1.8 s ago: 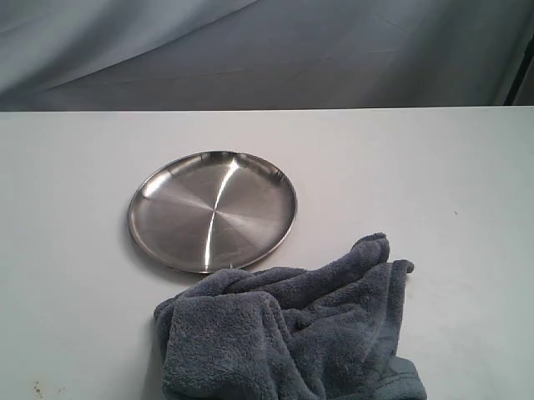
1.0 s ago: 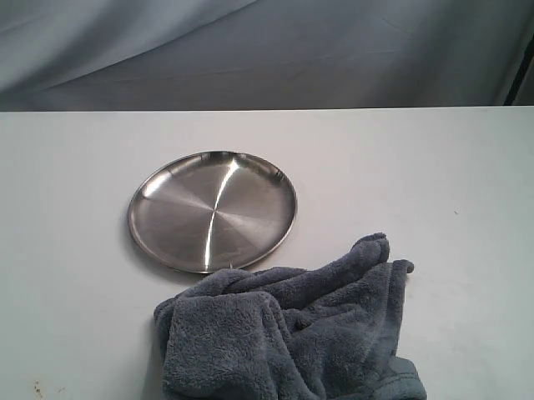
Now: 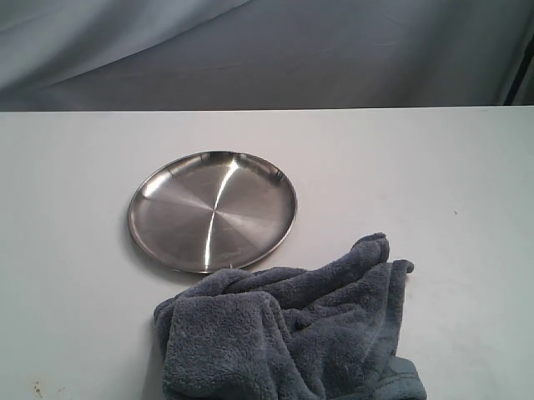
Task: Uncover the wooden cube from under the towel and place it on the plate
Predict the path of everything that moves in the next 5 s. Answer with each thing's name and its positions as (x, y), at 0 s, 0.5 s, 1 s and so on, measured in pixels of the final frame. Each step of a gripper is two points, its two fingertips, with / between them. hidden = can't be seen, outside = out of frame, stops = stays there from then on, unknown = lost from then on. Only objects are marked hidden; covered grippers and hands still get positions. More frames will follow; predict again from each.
robot's left gripper: outside outside outside (3, 204)/(3, 204) (85, 221)/(85, 221) (237, 221)/(238, 221) (318, 324)/(319, 326) (295, 331)/(340, 391) (303, 378)/outside outside outside

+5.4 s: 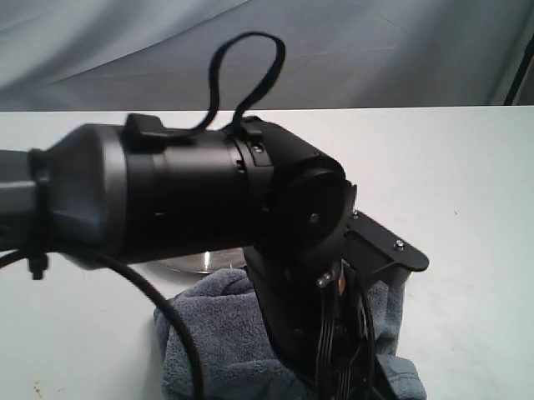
grey towel: (290, 332) (287, 322) (282, 312) (277, 312) (276, 316) (274, 321) (274, 321) (274, 319) (274, 319) stops
robot's left gripper: (337, 394)/(339, 396) (315, 261)/(317, 262) (271, 210)/(273, 212) (226, 186)/(227, 187) (198, 186)/(232, 215) (178, 149)/(239, 201) (319, 355)/(321, 360) outside outside outside (348, 389)/(349, 393)

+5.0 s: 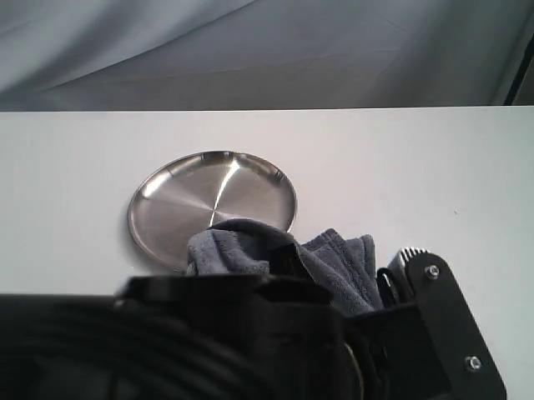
grey towel: (274, 315) (271, 307) (267, 288) (267, 260) (249, 255) (248, 238) (282, 224) (333, 238) (377, 253) (385, 268) (385, 282)
wooden cube: hidden hidden hidden (243, 319) (233, 321) (227, 323) (227, 323) (234, 318) (250, 312) (248, 311) (243, 312)
robot's left gripper: (348, 389)/(349, 393) (262, 311)/(264, 314) (229, 232)/(231, 236) (226, 161)/(226, 165) (193, 154)/(194, 158) (149, 107)/(151, 110) (238, 73)/(239, 76) (359, 105)/(359, 108) (430, 135)/(431, 137) (441, 187)/(443, 190) (368, 138)/(431, 189)

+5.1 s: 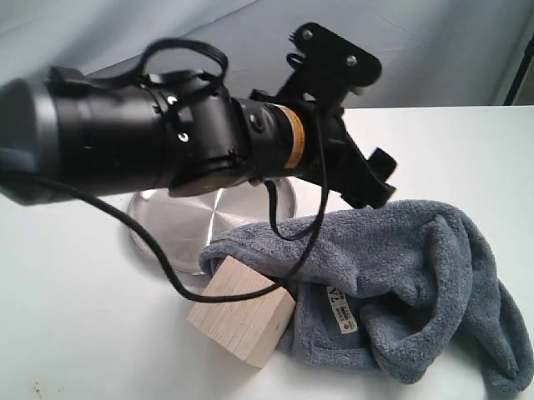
grey towel: (385, 285) (385, 285) (385, 285) (385, 285) (385, 285) (387, 285) (404, 277) (424, 266) (445, 250) (459, 225) (451, 251)
wooden cube: (242, 312) (242, 312) (242, 312) (242, 312) (242, 312) (244, 312) (295, 333) (304, 320) (318, 306) (349, 292) (349, 292)
robot's left gripper: (327, 128)/(393, 173) (166, 180)/(169, 182) (217, 215)/(217, 215) (227, 211)/(237, 216) (247, 225)/(270, 246) (275, 243)/(281, 248) (359, 196)/(360, 198) (401, 138)/(402, 140) (468, 115)/(470, 117) (495, 45)/(497, 46) (448, 117)/(501, 167)

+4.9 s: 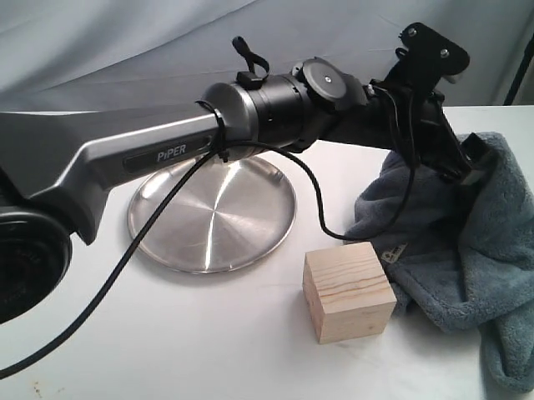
robot's left gripper: (447, 110)/(504, 154) (417, 142)/(459, 199) (338, 183)/(379, 240) (365, 211)/(391, 293) (369, 222)/(404, 303) (345, 232)/(380, 304) (349, 247)/(387, 316) (342, 261)/(377, 329) (340, 273)/(367, 342) (341, 277)/(365, 338) (339, 275)/(364, 336)

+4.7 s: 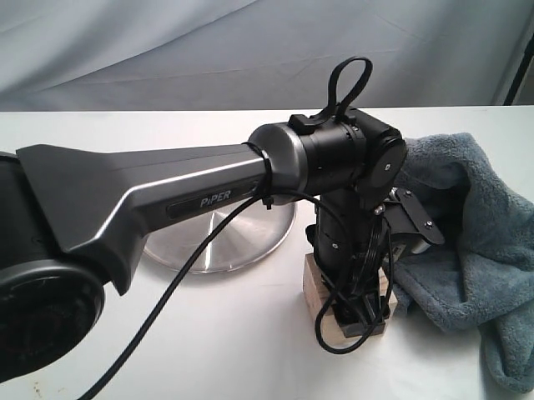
wooden cube: (350, 294) (349, 281) (329, 243) (266, 202) (228, 189) (212, 191) (203, 193) (204, 203) stops
robot's left gripper: (340, 276)/(364, 337) (343, 261)/(370, 322) (320, 215)/(356, 273) (257, 181)/(300, 219) (183, 162)/(234, 178) (179, 166)/(232, 172) (190, 189)/(241, 197) (191, 203)/(241, 211) (190, 204)/(243, 212) (182, 170)/(238, 179) (157, 102)/(216, 116)

